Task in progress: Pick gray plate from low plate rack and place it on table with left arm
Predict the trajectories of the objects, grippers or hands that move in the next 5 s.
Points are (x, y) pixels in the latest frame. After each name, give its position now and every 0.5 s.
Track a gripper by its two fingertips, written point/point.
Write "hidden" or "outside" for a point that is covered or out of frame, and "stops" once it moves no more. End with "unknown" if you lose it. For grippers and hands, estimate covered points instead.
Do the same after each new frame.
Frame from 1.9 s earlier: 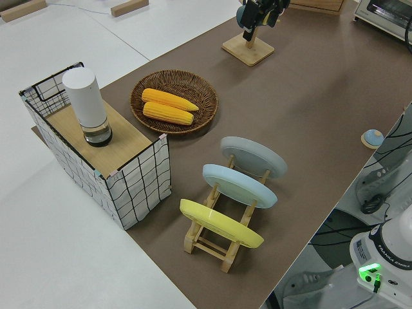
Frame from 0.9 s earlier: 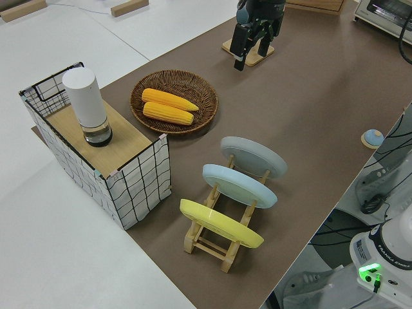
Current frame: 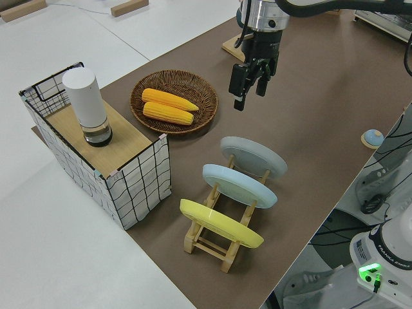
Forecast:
gray plate: (254, 158) (254, 158) (254, 158) (254, 158) (254, 157) (255, 155) (256, 152) (260, 142) (271, 120) (282, 99) (290, 92)
black robot gripper: (238, 109)/(260, 95) (238, 128)/(260, 114) (236, 140)/(258, 128) (234, 150)/(255, 138) (234, 156)/(252, 145) (240, 152)/(250, 145) (246, 146)/(249, 143) (249, 134)/(252, 131) (260, 113)/(263, 109) (271, 92)/(275, 89) (276, 88)/(279, 85)

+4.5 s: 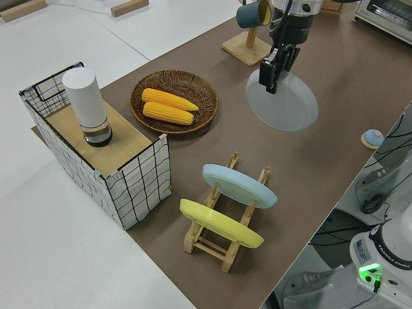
gray plate: (282, 100) (289, 92) (297, 84) (303, 79) (297, 101) (295, 109) (294, 115) (292, 121) (291, 124) (289, 126) (287, 129)
black robot gripper: (271, 92)/(274, 89) (275, 89)/(278, 85) (280, 85)/(283, 81) (283, 83)/(286, 79) (274, 107)/(277, 102) (272, 116)/(275, 111) (271, 123)/(275, 117) (271, 129)/(274, 123) (269, 132)/(273, 125) (266, 134)/(273, 127) (261, 131)/(271, 122)

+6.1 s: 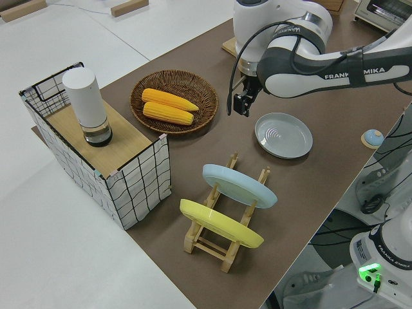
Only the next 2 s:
black robot gripper: (245, 115)/(263, 96) (245, 88)/(265, 68) (245, 61)/(267, 40) (249, 58)/(271, 37) (254, 56)/(275, 35)

